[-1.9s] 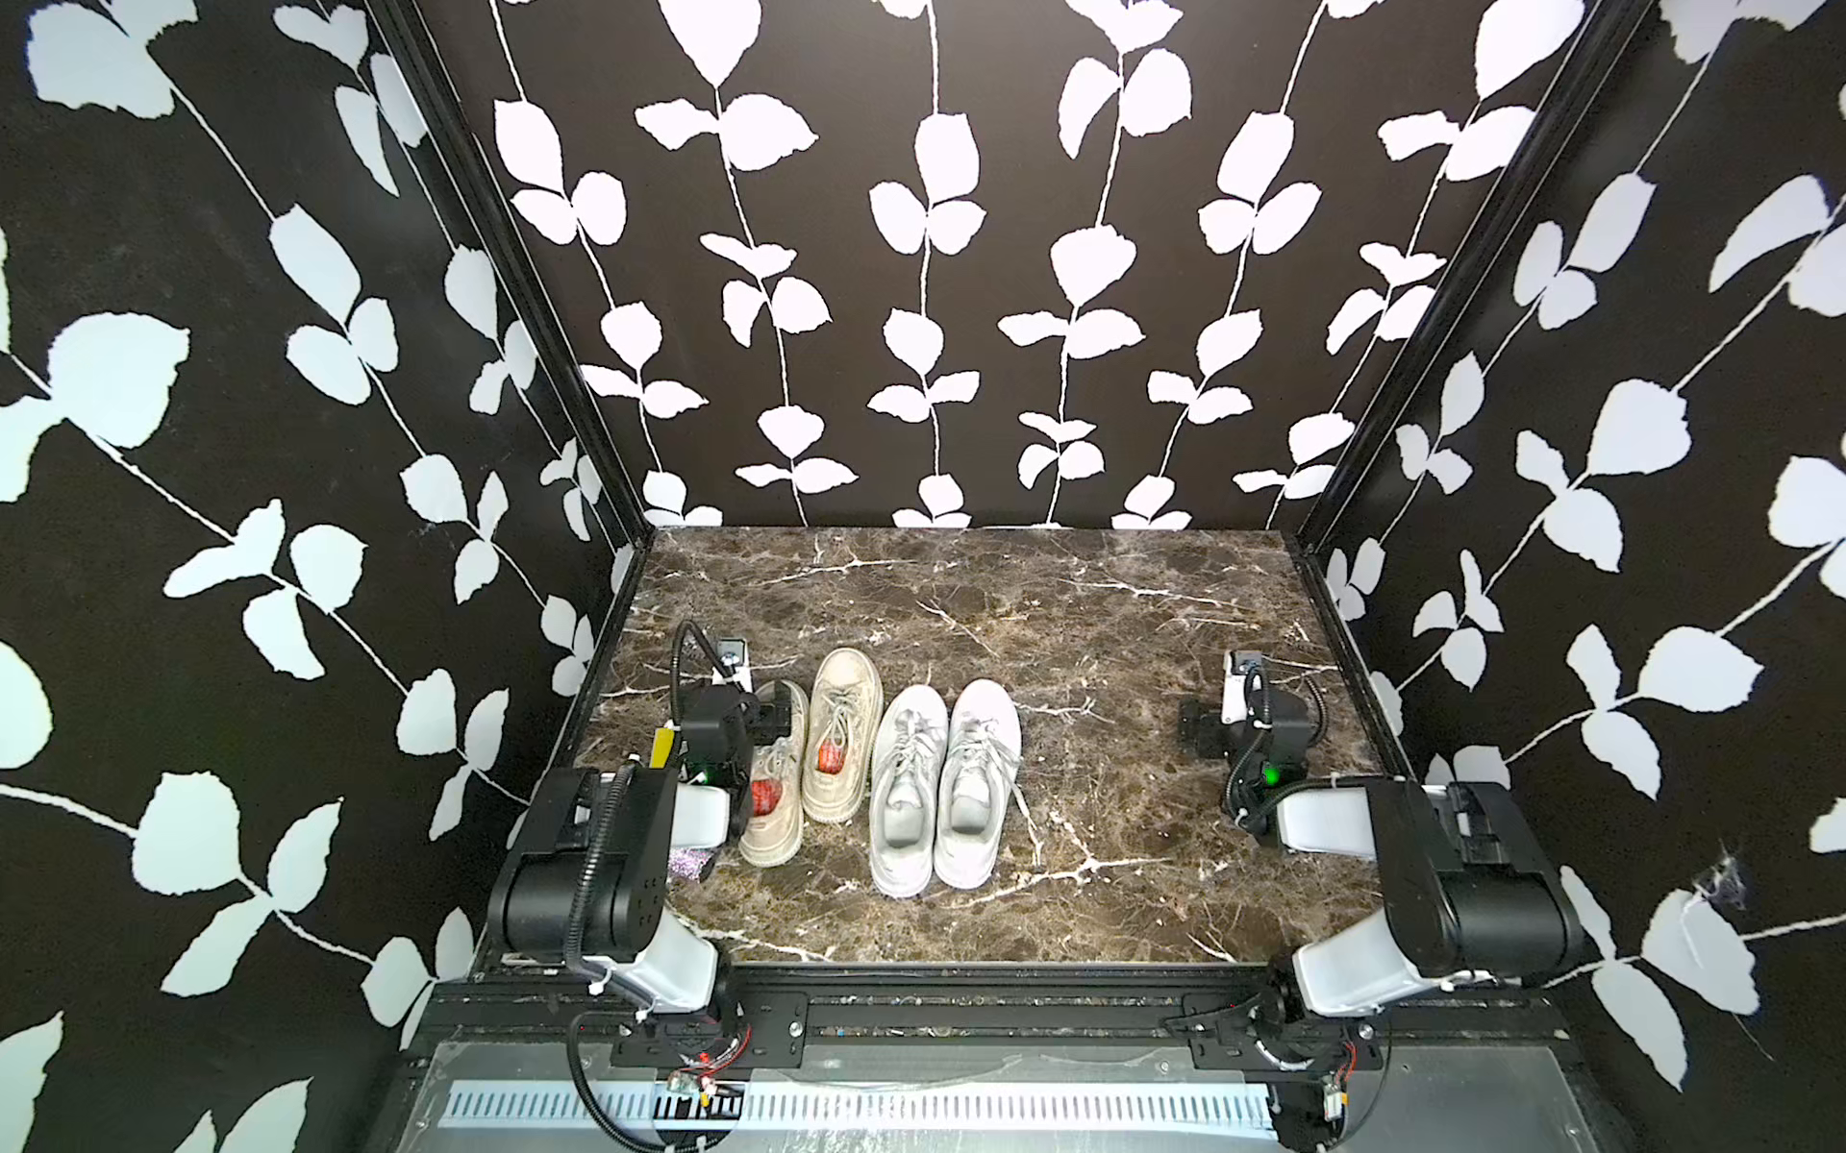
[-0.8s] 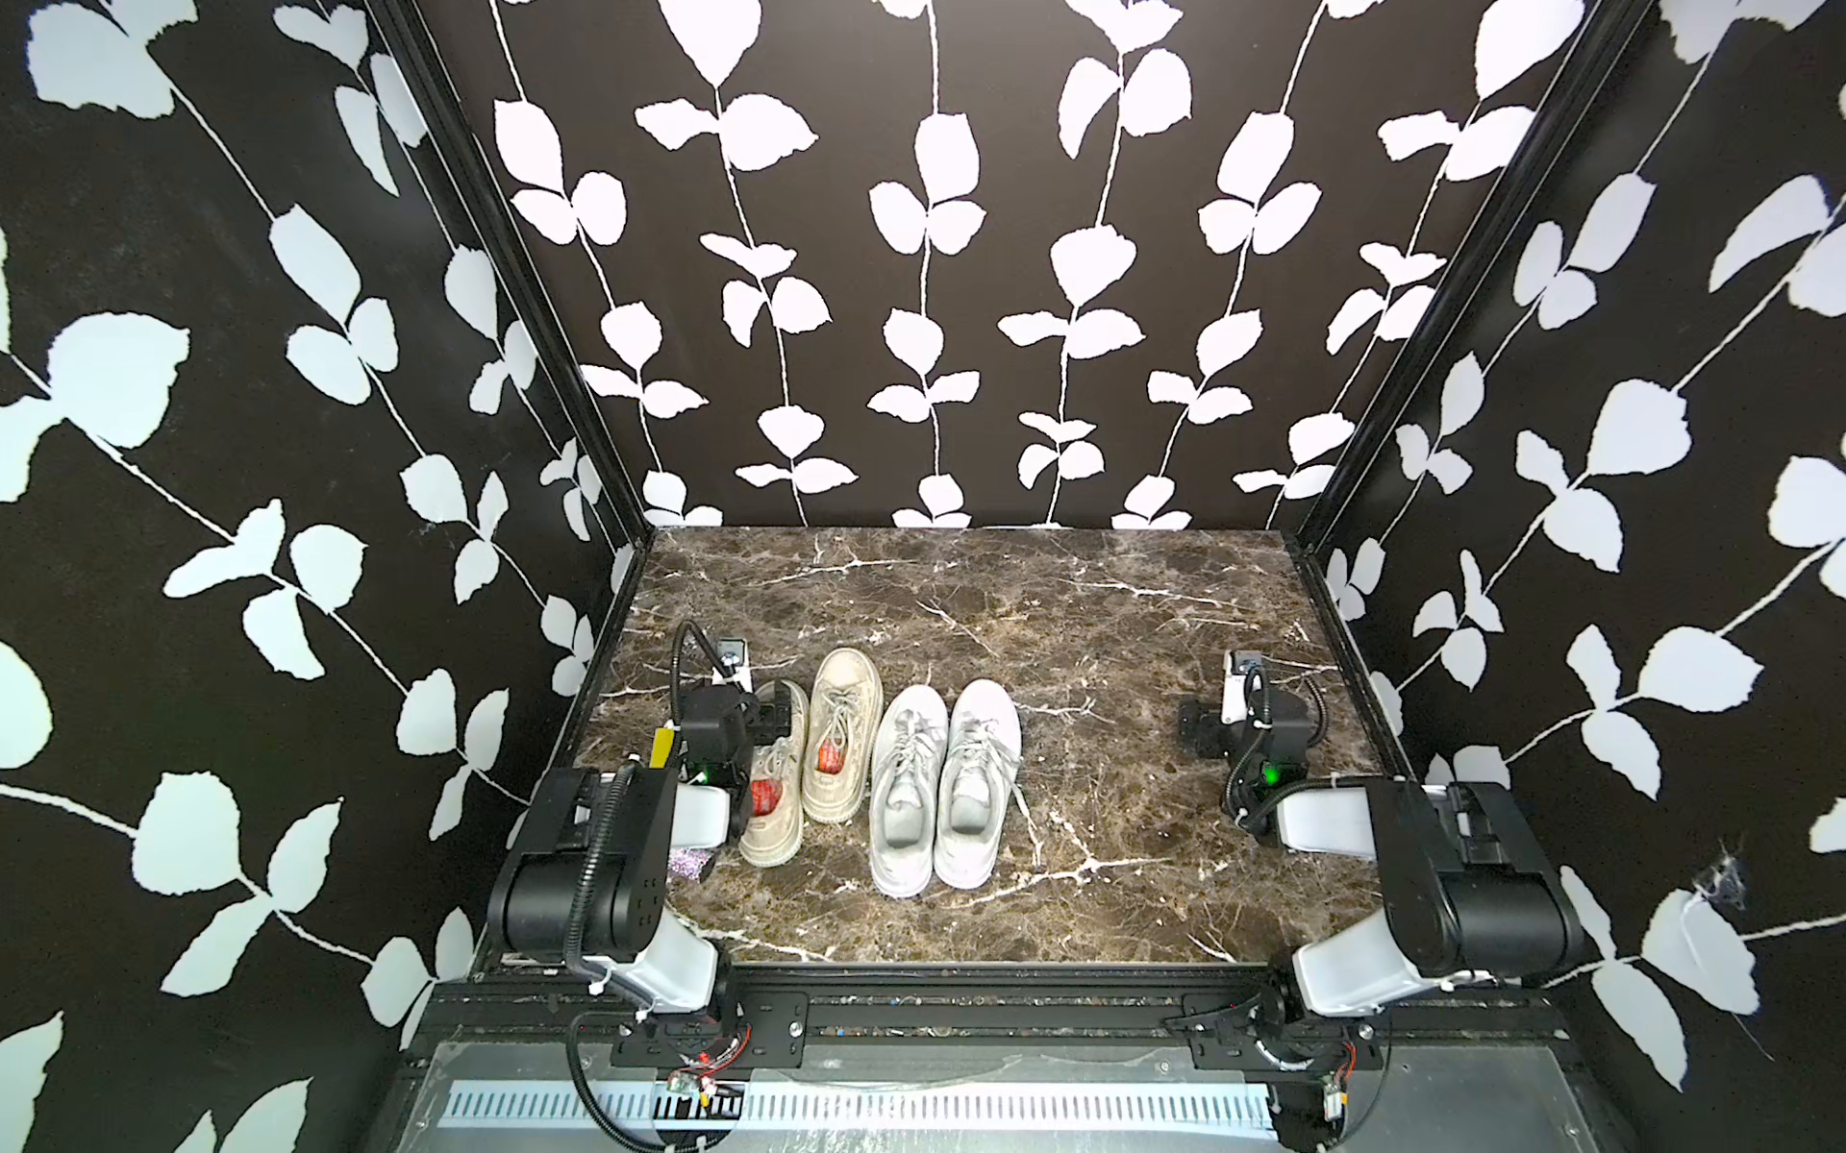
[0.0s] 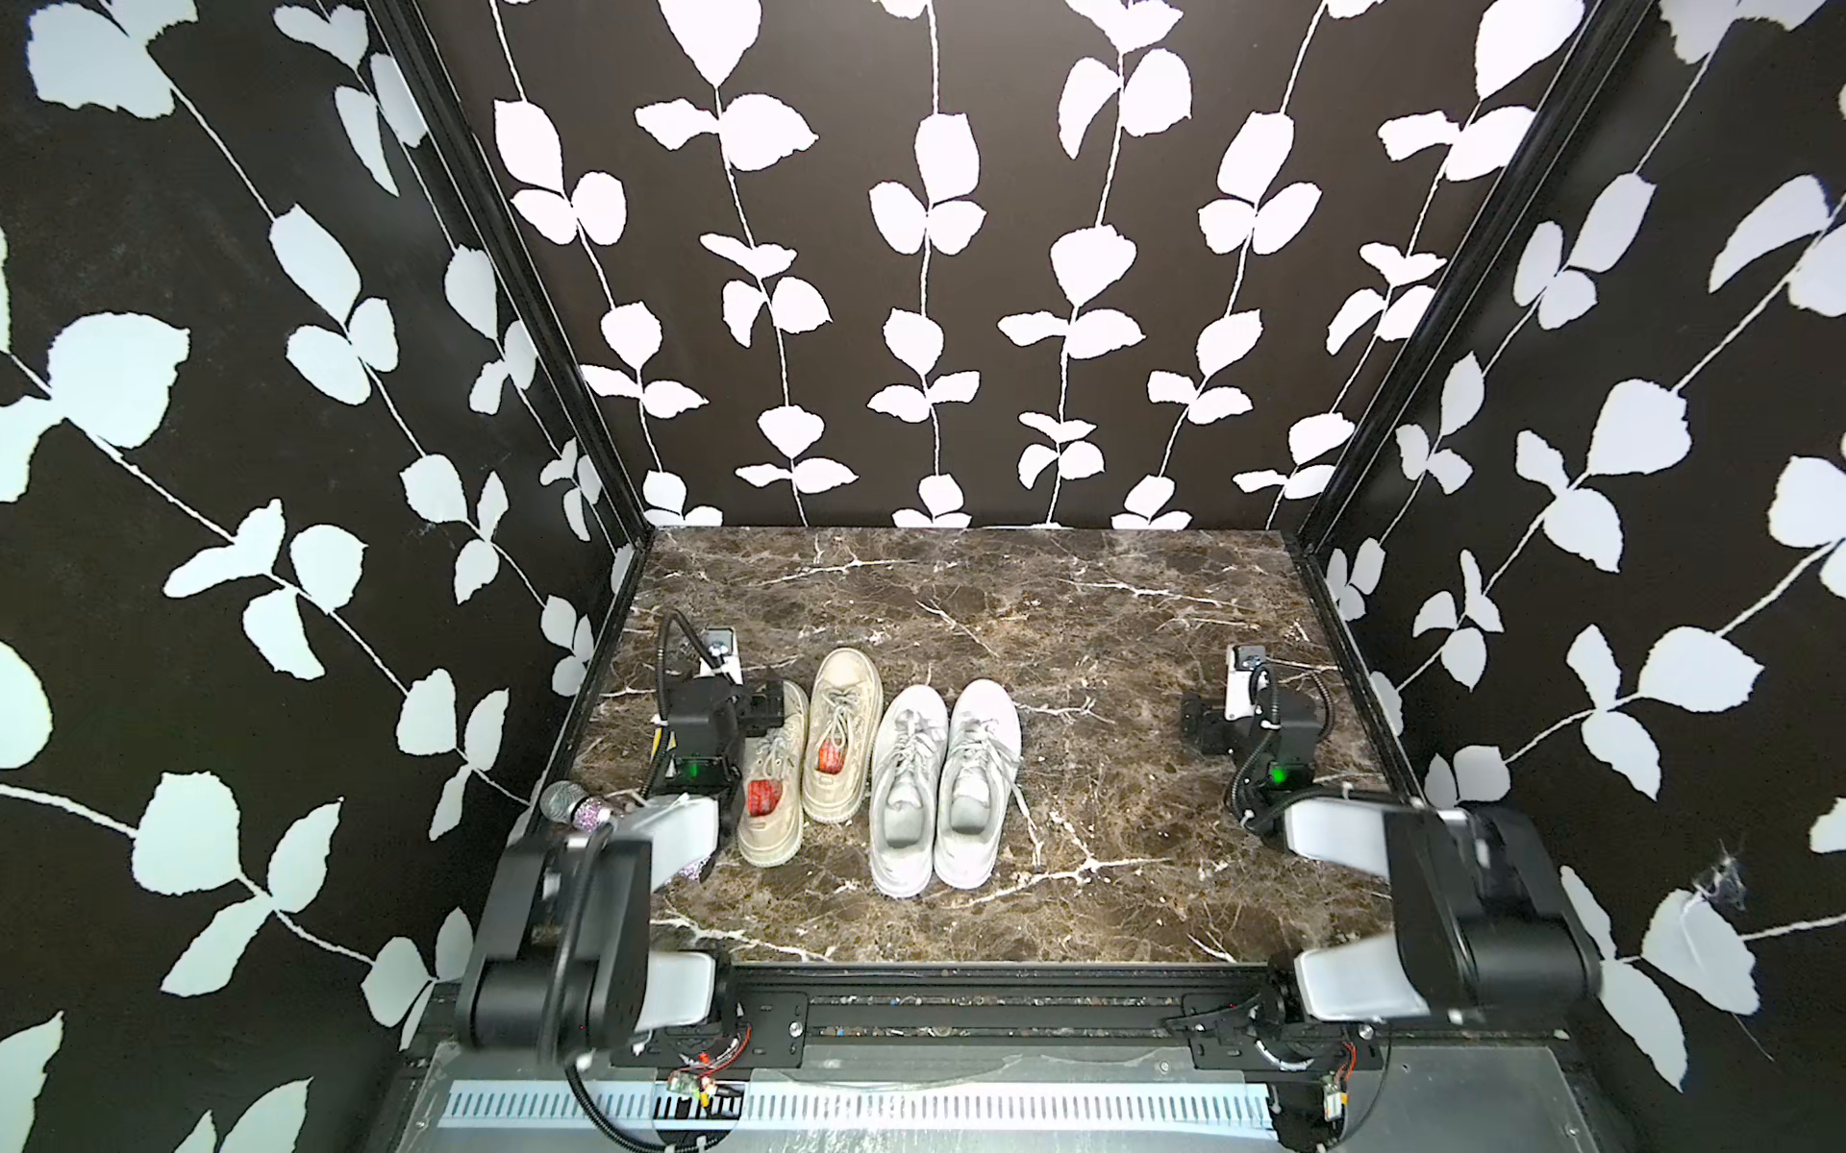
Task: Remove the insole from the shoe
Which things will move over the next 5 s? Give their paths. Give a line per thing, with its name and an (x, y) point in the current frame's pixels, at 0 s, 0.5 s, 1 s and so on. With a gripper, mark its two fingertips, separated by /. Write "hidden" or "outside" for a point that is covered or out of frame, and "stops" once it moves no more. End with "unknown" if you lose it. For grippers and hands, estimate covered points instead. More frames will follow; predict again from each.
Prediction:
white sneaker: (978, 784) (978, 784) (978, 784) (978, 784) (978, 784) (978, 784) (1026, 756) (1042, 748) stops
robot's left gripper: (694, 671)/(767, 670) (685, 648)/(754, 620) (753, 672)/(820, 652) (893, 697)/(961, 712) (956, 748)/(999, 762) (966, 754)/(1005, 767) (1027, 722)/(1058, 732) (1040, 702)/(1087, 723) (1020, 721)/(1062, 744) (1023, 733)/(1052, 749) (1029, 732)/(1043, 739)
robot's right gripper: (1183, 691)/(1253, 688) (1234, 650)/(1308, 672) (1216, 693)/(1283, 722) (1136, 735)/(1199, 752) (1096, 760)/(1159, 773) (1099, 759)/(1163, 774) (1108, 761)/(1174, 776) (1110, 760)/(1172, 767) (1087, 740)/(1122, 737) (1079, 738)/(1099, 736) (1091, 726)/(1093, 726)

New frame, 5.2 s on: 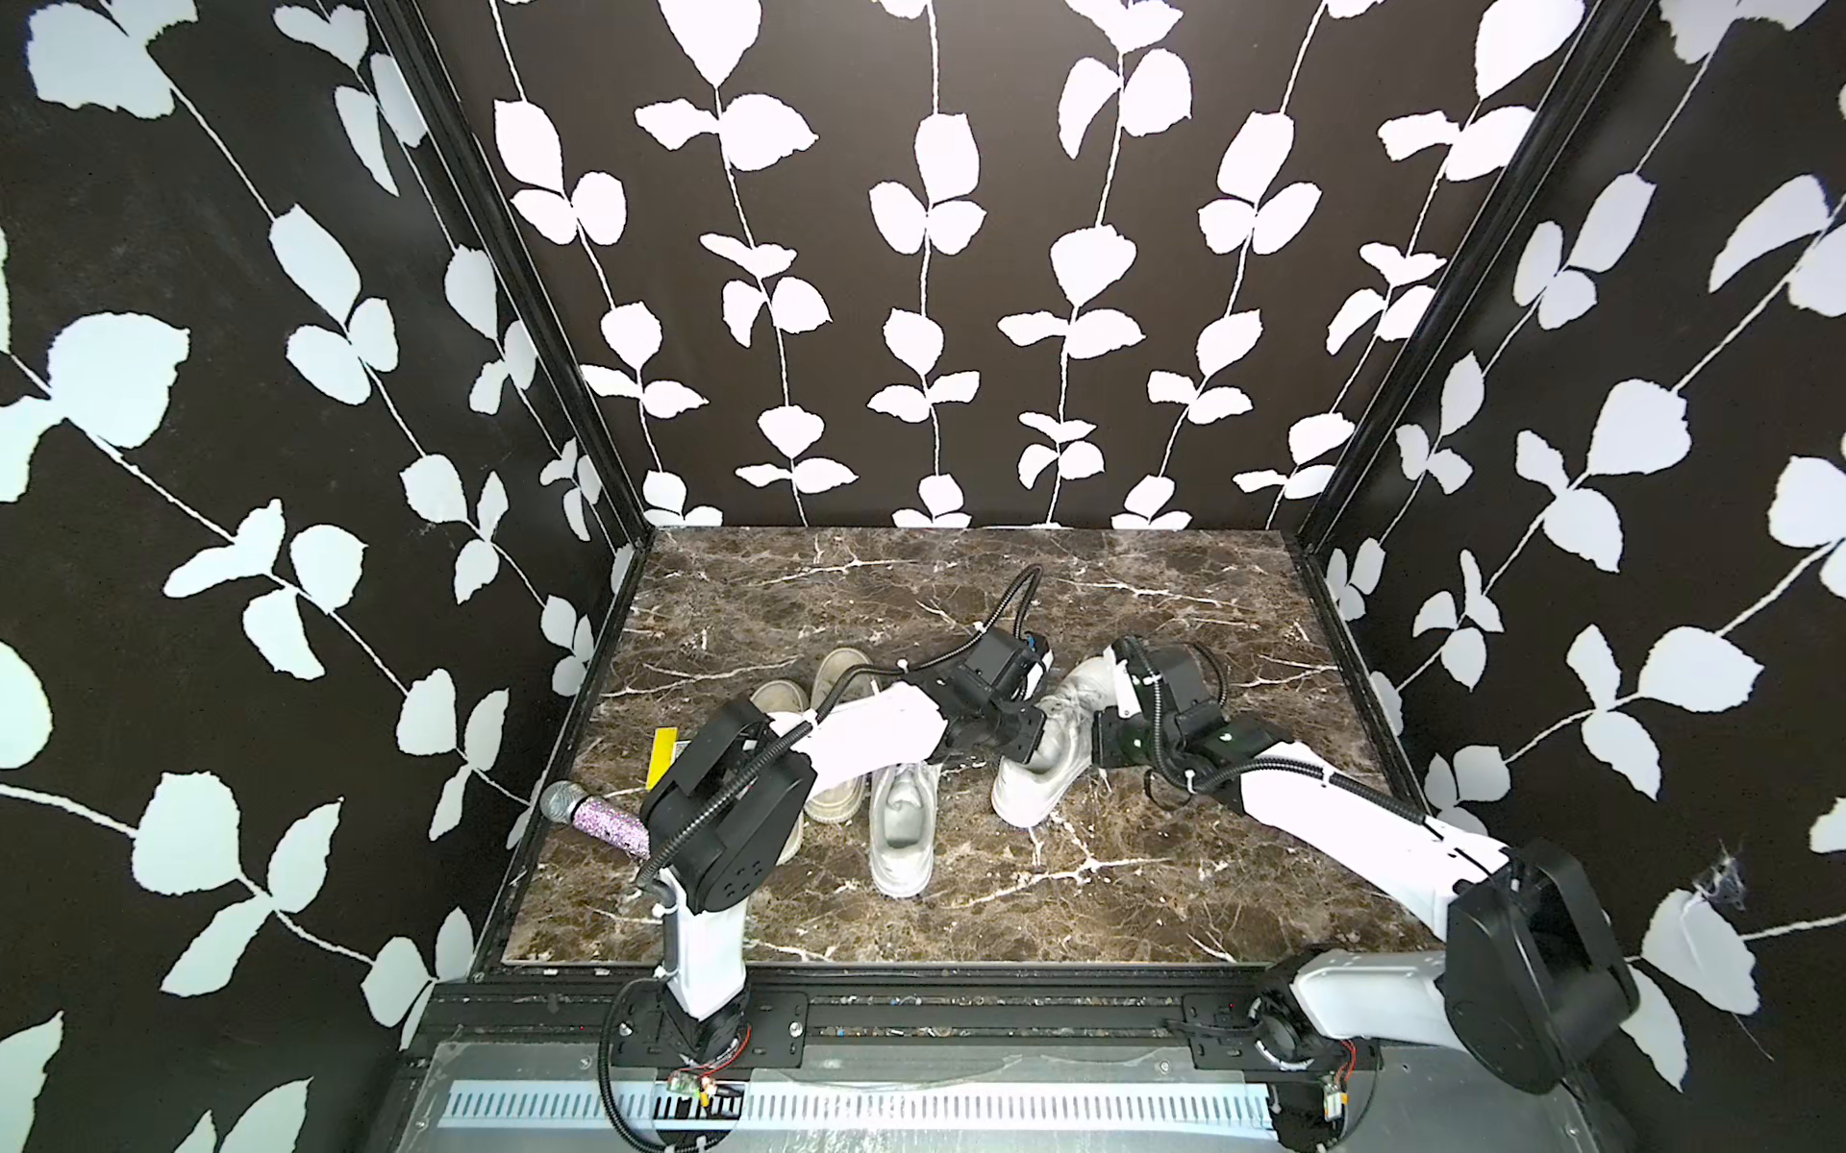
robot's right gripper: (1094, 728)/(1095, 727) (1103, 728)/(1105, 728) (1085, 737)/(1097, 735) (1085, 725)/(1093, 724) (1102, 717)/(1105, 716) (1114, 717)/(1116, 717) (1086, 731)/(1106, 728) (1076, 727)/(1095, 723) (1090, 715)/(1092, 715) (1111, 717)/(1113, 717) (1141, 733)/(1143, 733)

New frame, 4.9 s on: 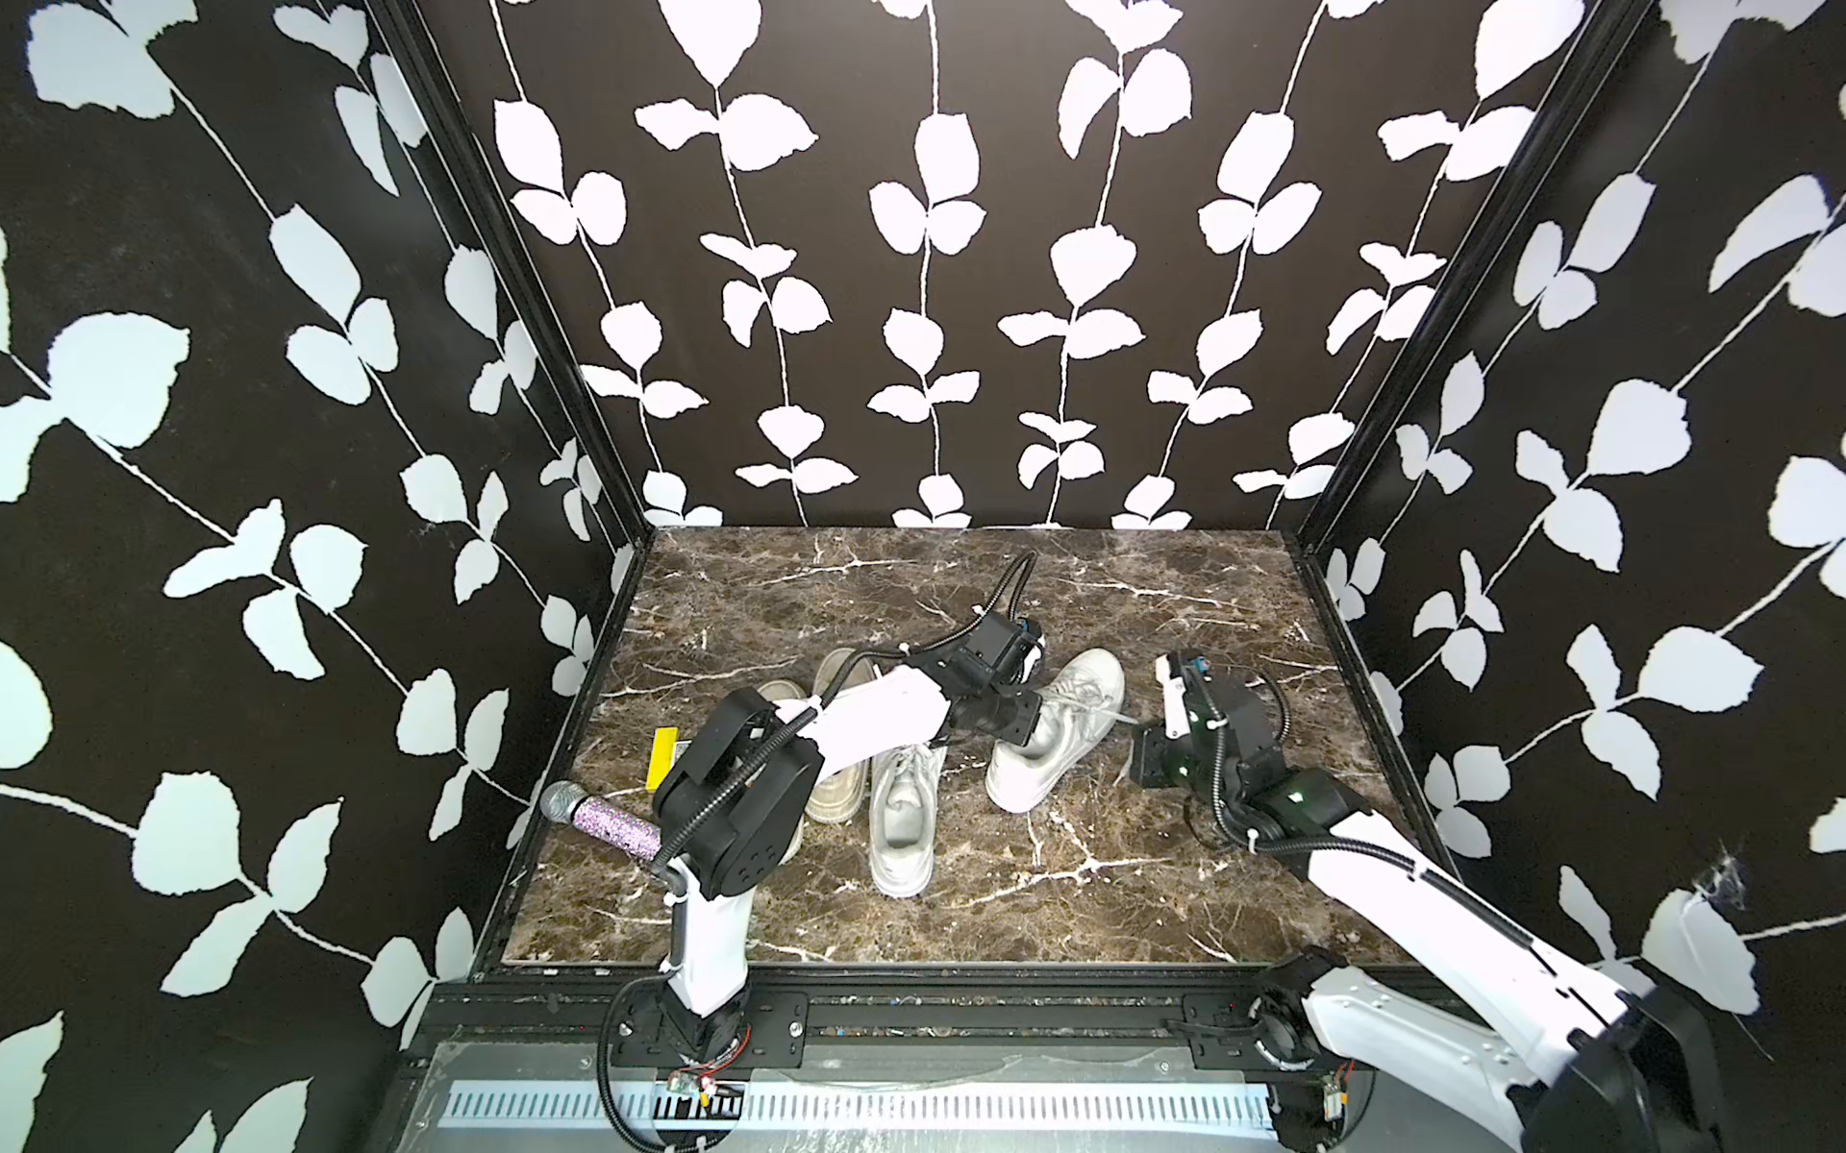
white sneaker: (1056, 729) (1056, 726) (1055, 723) (1053, 721) (1053, 721) (1082, 747) (1102, 770) (1108, 778) stops
robot's left gripper: (1020, 713)/(1025, 715) (1022, 709)/(1028, 712) (1020, 707)/(1026, 709) (1017, 706)/(1023, 708) (1025, 710)/(1031, 712) (1053, 731)/(1058, 735) (1077, 753)/(1082, 757) (1083, 759)/(1087, 763) stops
robot's right gripper: (1135, 731)/(1137, 731) (1172, 738)/(1174, 738) (1228, 751)/(1231, 752) (1277, 770)/(1279, 771) (1243, 780)/(1245, 781) (1200, 769)/(1241, 783) (1146, 750)/(1183, 753) (1130, 762)/(1160, 761) (1139, 762)/(1166, 762) (1137, 759)/(1162, 758) (1152, 762)/(1173, 762)

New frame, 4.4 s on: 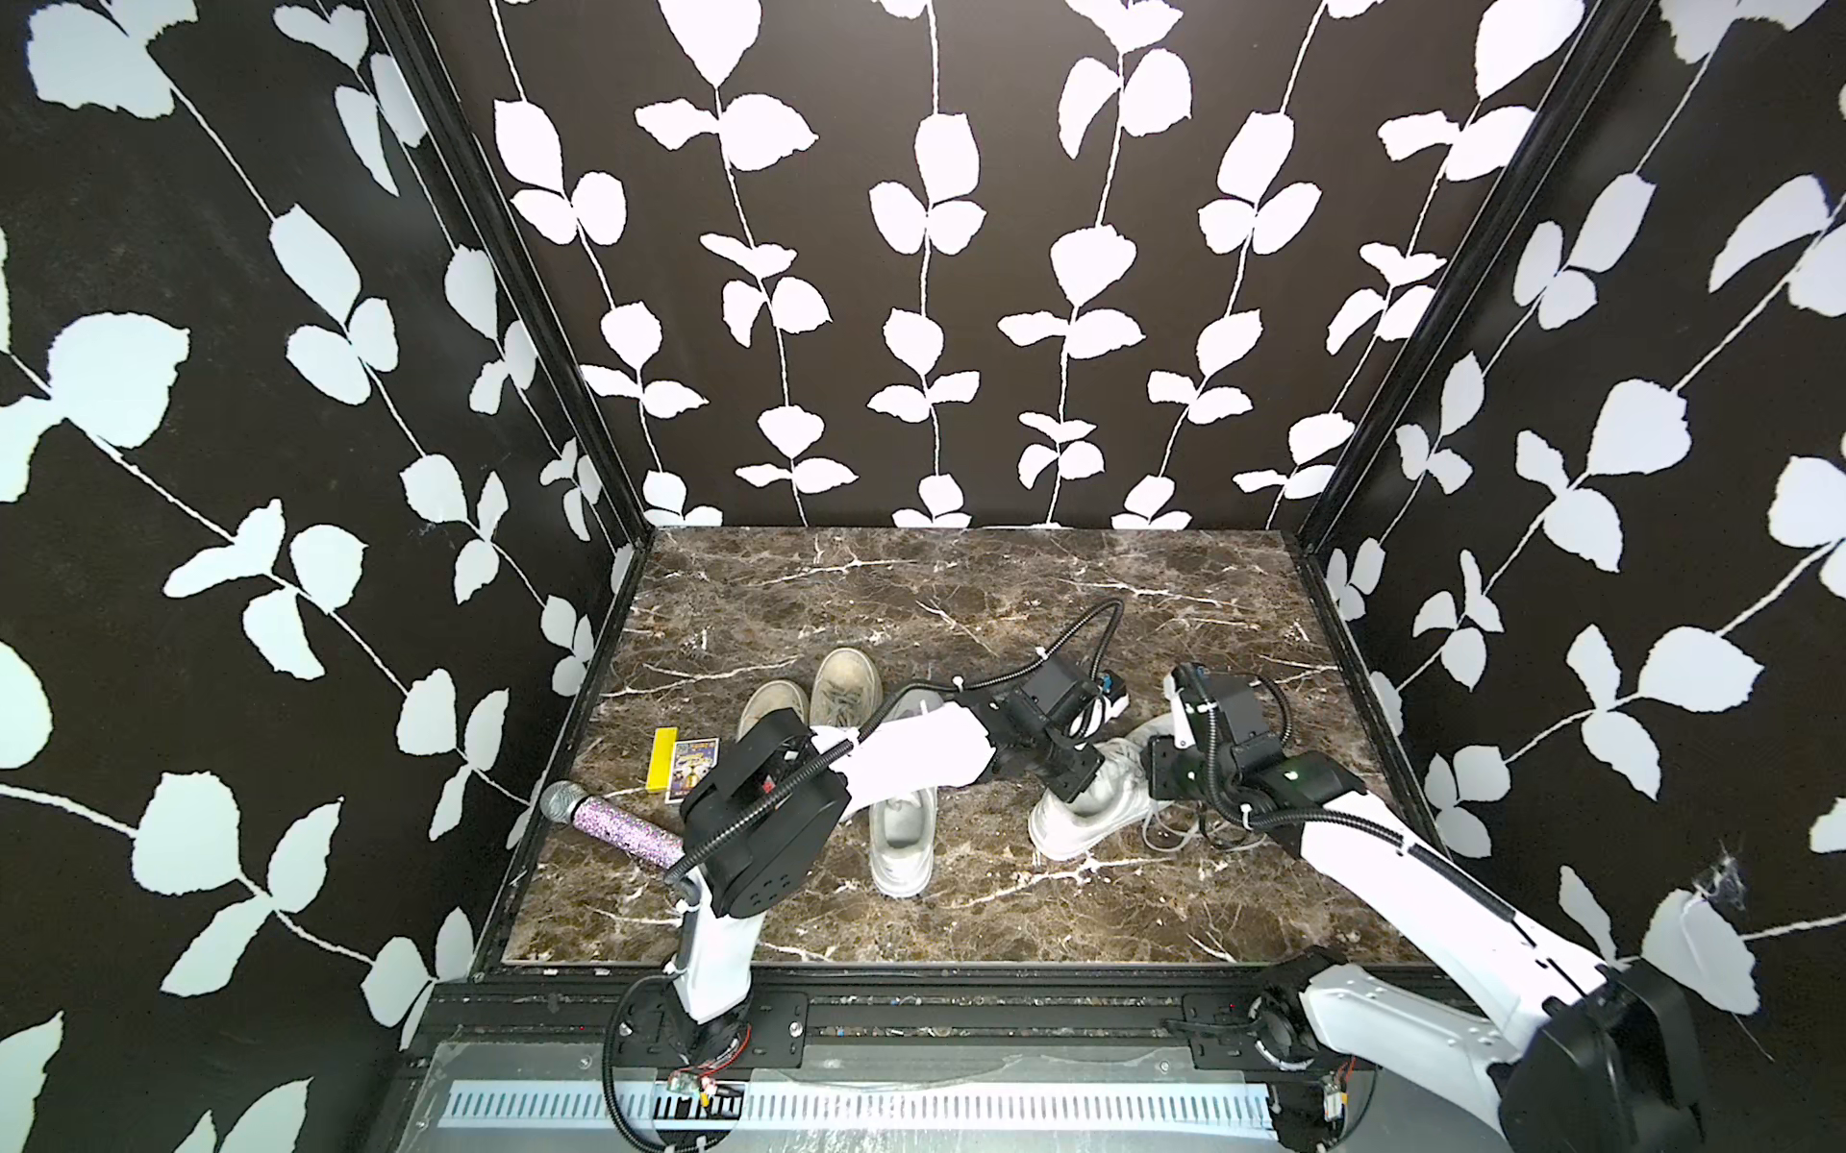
robot's right gripper: (1141, 758)/(1167, 758) (1144, 763)/(1166, 764) (1167, 752)/(1187, 753) (1150, 746)/(1175, 748) (1156, 740)/(1173, 741) (1145, 718)/(1171, 721) (1145, 711)/(1189, 719) (1156, 694)/(1213, 709) (1184, 673)/(1246, 695) (1221, 651)/(1284, 679) (1228, 656)/(1292, 684)

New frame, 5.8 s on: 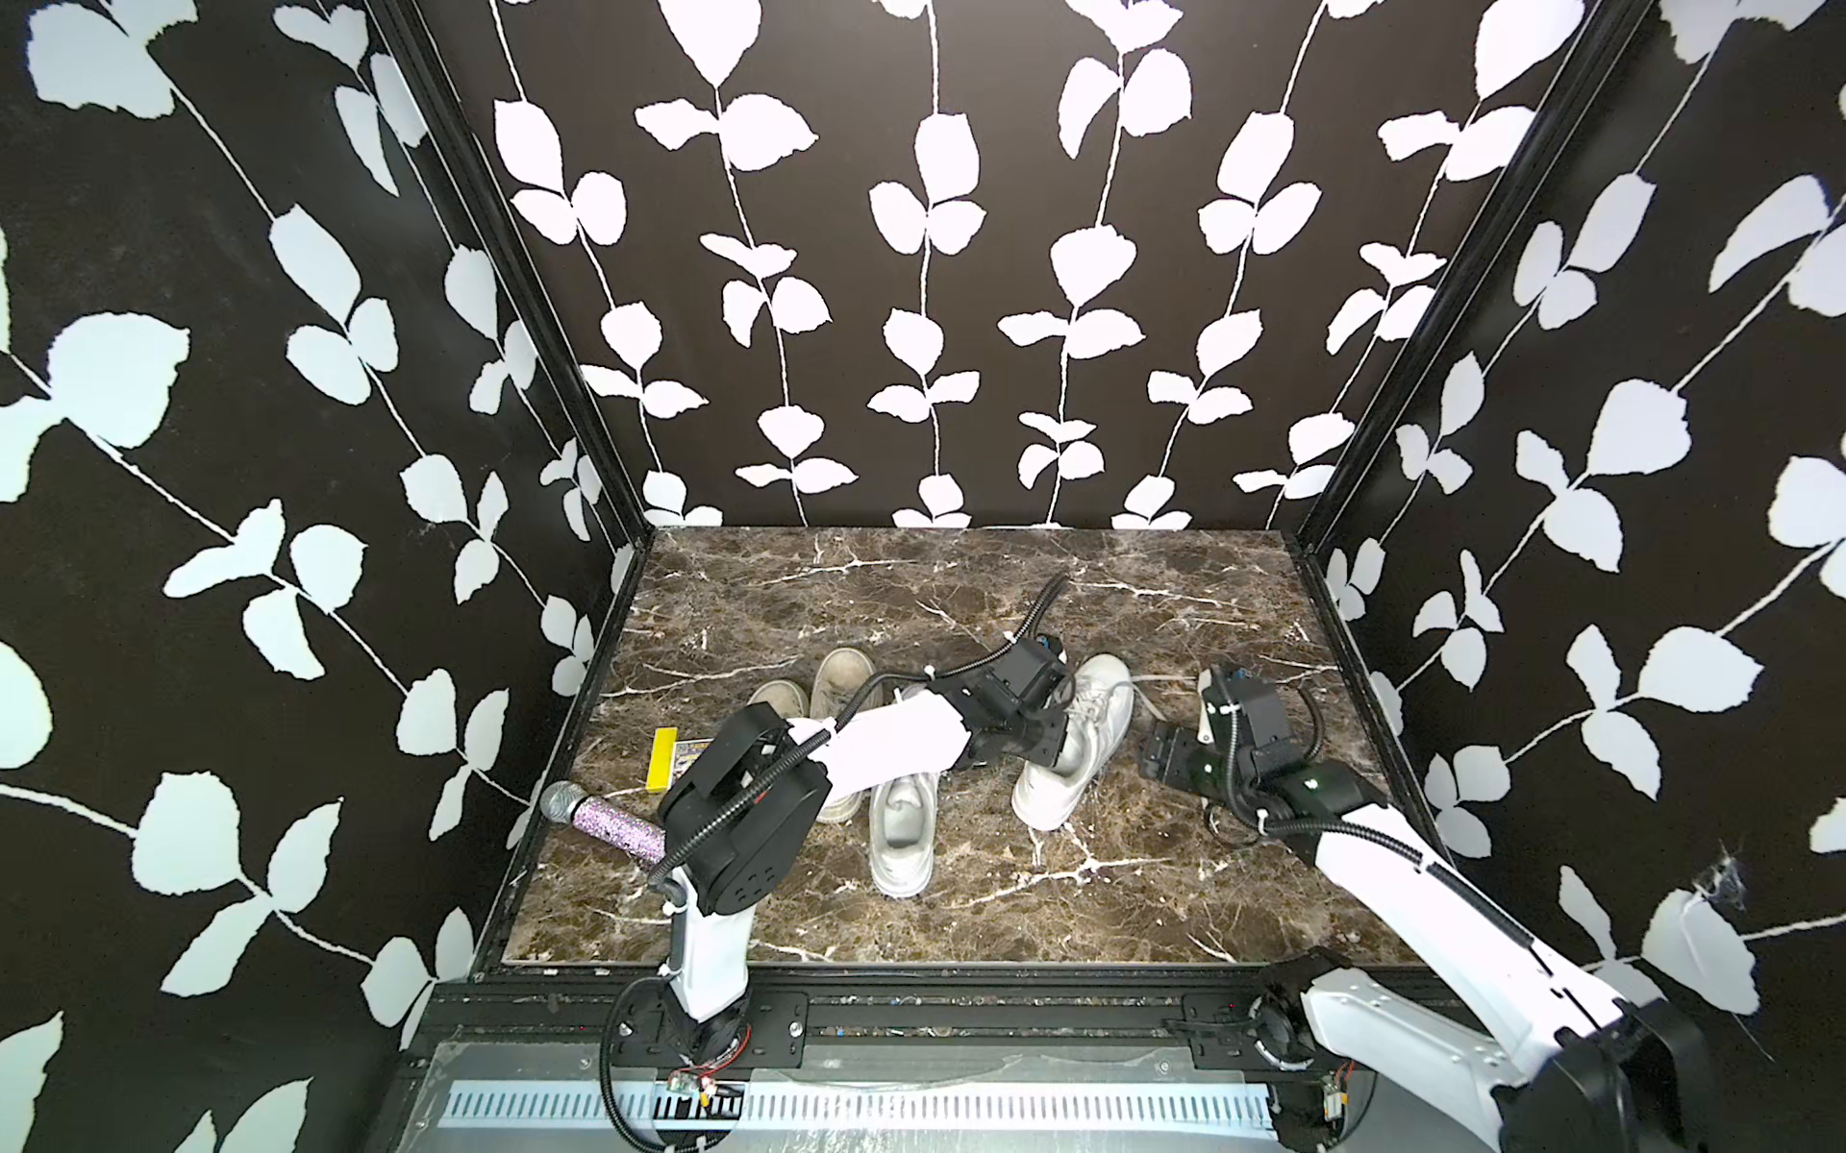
white sneaker: (1073, 744) (1096, 767) (1096, 767) (1098, 767) (1104, 771) (1101, 769) stops
robot's left gripper: (1051, 733)/(1056, 735) (1073, 752)/(1103, 761) (1065, 743)/(1098, 753) (1076, 734)/(1088, 739) stops
robot's right gripper: (1140, 742)/(1199, 760) (1109, 757)/(1157, 767) (1110, 748)/(1141, 753) (1126, 747)/(1132, 748) (1142, 754)/(1145, 755) (1121, 750)/(1138, 753) (1121, 735)/(1167, 731) (1101, 736)/(1142, 725) (1116, 722)/(1140, 716) (1117, 724)/(1138, 719) (1132, 716)/(1142, 715)

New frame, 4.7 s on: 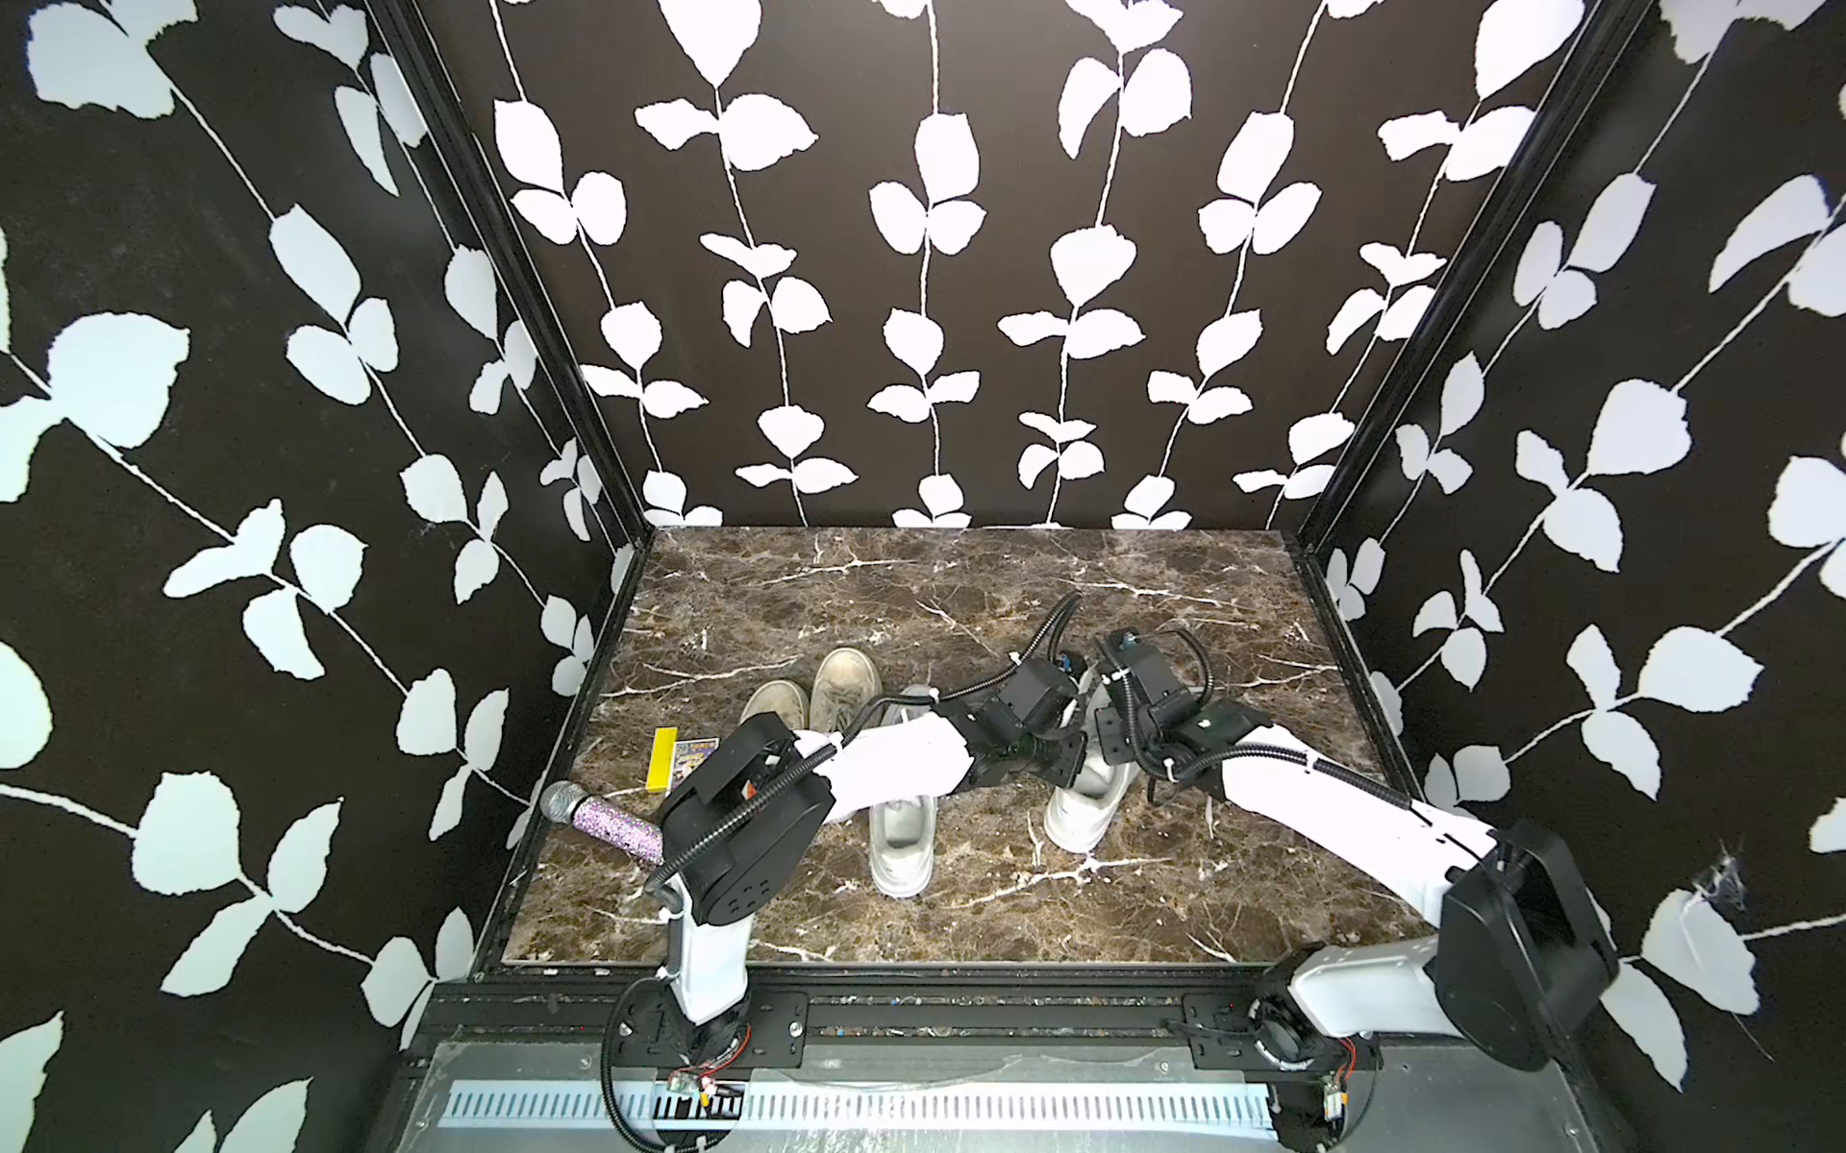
robot's right gripper: (1122, 717)/(1135, 714) (1125, 716)/(1137, 715) (1120, 713)/(1136, 711) (1123, 715)/(1143, 714) (1120, 712)/(1150, 710) (1114, 717)/(1152, 718) (1081, 724)/(1125, 717) (1086, 741)/(1132, 735) (1092, 762)/(1119, 760) (1122, 753)/(1130, 754) (1082, 785)/(1127, 775)

